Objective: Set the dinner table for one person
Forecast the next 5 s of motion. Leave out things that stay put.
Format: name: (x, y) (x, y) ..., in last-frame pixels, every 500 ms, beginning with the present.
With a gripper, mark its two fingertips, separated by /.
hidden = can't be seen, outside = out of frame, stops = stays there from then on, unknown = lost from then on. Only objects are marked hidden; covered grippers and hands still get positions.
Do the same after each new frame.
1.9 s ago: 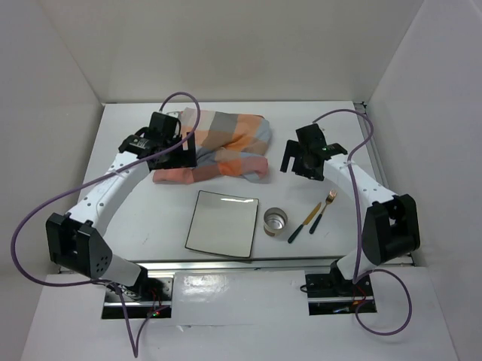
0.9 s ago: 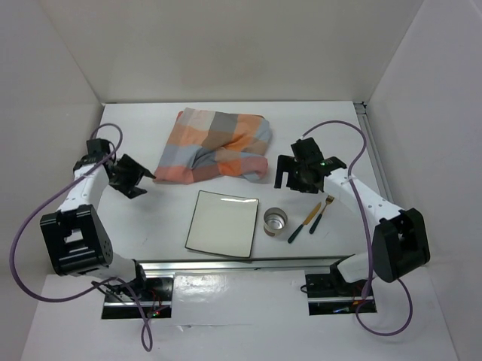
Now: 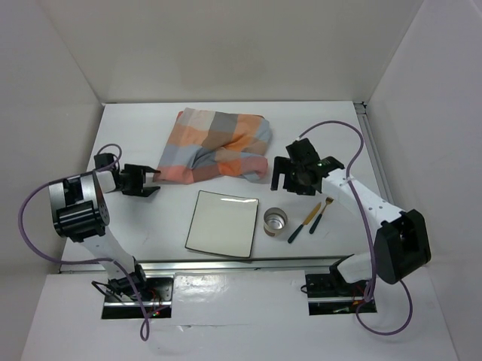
checked cloth placemat: (215, 146) (216, 144) (213, 144) (214, 138) (215, 152) (215, 156) (215, 156) (215, 155) (215, 118) (227, 118) (234, 133)
robot's left gripper: (159, 187)/(159, 172) (155, 163)/(155, 163) (152, 156)/(152, 156) (149, 145)/(149, 145) (155, 164)/(155, 164) (155, 165)/(155, 165) (155, 165)/(155, 165) (155, 165)/(155, 165) (157, 116)/(157, 116) (152, 87)/(152, 87) (142, 86)/(142, 86)
robot's right gripper: (273, 188)/(297, 192) (259, 187)/(281, 190) (245, 177)/(256, 178) (266, 158)/(266, 158) (285, 170)/(285, 170) (268, 182)/(277, 189) (261, 191)/(271, 200) (263, 190)/(263, 190) (275, 92)/(275, 92) (296, 82)/(296, 82) (311, 89)/(311, 89)

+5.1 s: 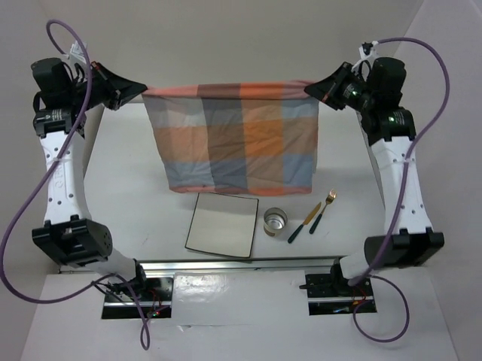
checked cloth placemat: (235, 138) (232, 85) (233, 133) (230, 157) (230, 157) (230, 159) stops
robot's left gripper: (144, 86)/(144, 86) (154, 68)/(154, 68) (169, 145)/(169, 145) (150, 172)/(164, 156) (181, 164)/(181, 164) (179, 184)/(179, 184) (175, 186)/(175, 186) (155, 173)/(172, 167) (174, 228)/(192, 218) (180, 246)/(197, 234) (189, 245)/(200, 236)
robot's right gripper: (309, 88)/(309, 88) (298, 61)/(298, 61) (291, 142)/(291, 142) (294, 160)/(308, 170) (277, 163)/(277, 163) (277, 179)/(277, 179) (278, 173)/(281, 174) (272, 144)/(289, 149) (281, 159)/(300, 165) stops

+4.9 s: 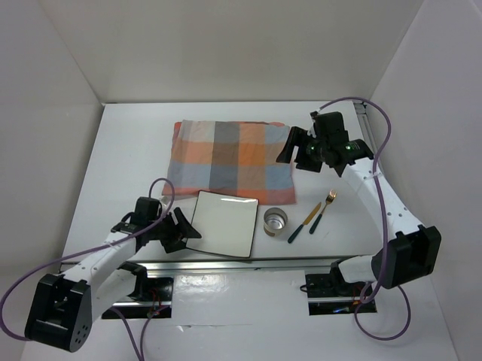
square white plate: (223, 224) (226, 223) (227, 222) (229, 221) (227, 217) (219, 205) (220, 184) (231, 155) (235, 151) (235, 154) (234, 156)
robot's left gripper: (188, 246)/(200, 236) (193, 244)/(196, 241) (195, 242)/(204, 234) (201, 244)/(202, 243) (197, 229)/(199, 228) (188, 211)/(190, 210) (190, 190)/(191, 189) (204, 162)/(205, 161) (211, 162)/(212, 160) (211, 163)/(211, 161) (209, 168)/(209, 167)
robot's right gripper: (278, 160)/(296, 166) (276, 159)/(295, 165) (276, 158)/(295, 163) (275, 154)/(294, 159) (274, 154)/(293, 159) (273, 151)/(292, 155) (274, 150)/(292, 155) (280, 149)/(298, 153) (282, 147)/(301, 151) stops

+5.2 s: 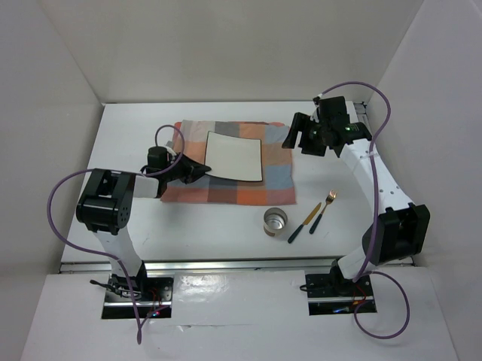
metal cup: (275, 221) (275, 221) (275, 221) (275, 221) (275, 221) (273, 201) (273, 145) (275, 127) (277, 131) stops
robot's left gripper: (209, 169)/(209, 168) (207, 171)/(208, 169) (202, 180)/(211, 168) (197, 170)/(207, 159) (187, 156)/(200, 146) (186, 165)/(198, 155) (181, 165)/(195, 156) (177, 167)/(191, 158) (177, 173)/(191, 164) (198, 173)/(212, 169) (227, 192)/(241, 193)
robot's right gripper: (284, 145)/(302, 151) (285, 147)/(303, 153) (287, 153)/(306, 159) (289, 187)/(308, 194) (275, 211)/(290, 215) (286, 215)/(286, 215) (285, 131)/(285, 131) (287, 134)/(287, 134) (274, 127)/(293, 133) (295, 119)/(316, 127) (298, 217)/(311, 225)

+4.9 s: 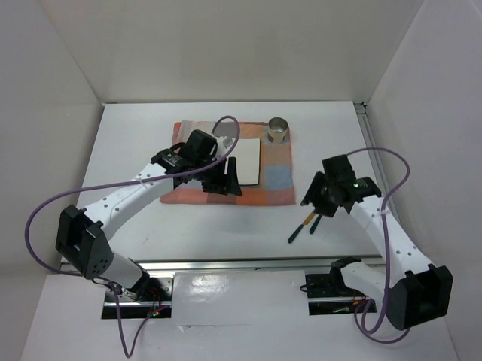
gold knife with dark handle: (304, 223) (304, 223) (304, 220) (297, 200) (272, 163) (276, 165) stops
gold fork with dark handle: (322, 212) hidden hidden (322, 212) (322, 212) (322, 212) (322, 212) (322, 212) (322, 212) (321, 210) (289, 150)
robot's left gripper: (227, 193)/(241, 193) (218, 190)/(233, 191) (212, 189)/(227, 190) (205, 181)/(221, 181) (194, 179)/(210, 178) (189, 183)/(206, 182) (187, 179)/(207, 178) (186, 178)/(206, 177) (191, 180)/(210, 180) (192, 173)/(212, 173) (182, 153)/(203, 151)
robot's right gripper: (302, 203)/(315, 211) (289, 232)/(303, 240) (290, 234)/(294, 237) (288, 208)/(291, 209) (269, 176)/(272, 176) (274, 179)/(277, 179) (269, 180)/(280, 180) (303, 170)/(317, 177) (311, 220)/(321, 230) (313, 224)/(315, 226) (279, 163)/(282, 164)

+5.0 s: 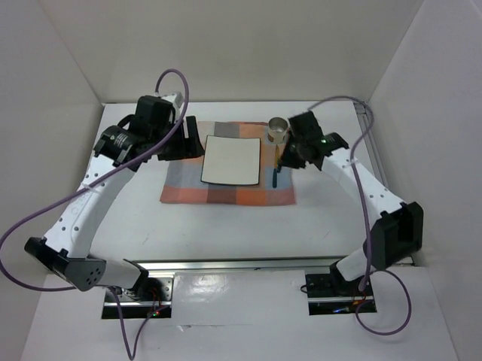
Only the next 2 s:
gold fork with dark handle: (289, 150) (232, 147) (193, 145) (191, 157) (188, 161)
robot's left gripper: (182, 153)/(203, 151) (151, 142)/(173, 135) (156, 151)/(178, 145) (154, 154)/(177, 147) (154, 154)/(176, 147)
robot's right gripper: (279, 163)/(282, 164) (203, 156)/(206, 156) (191, 162)/(193, 162) (188, 173)/(190, 174) (183, 173)/(192, 175)

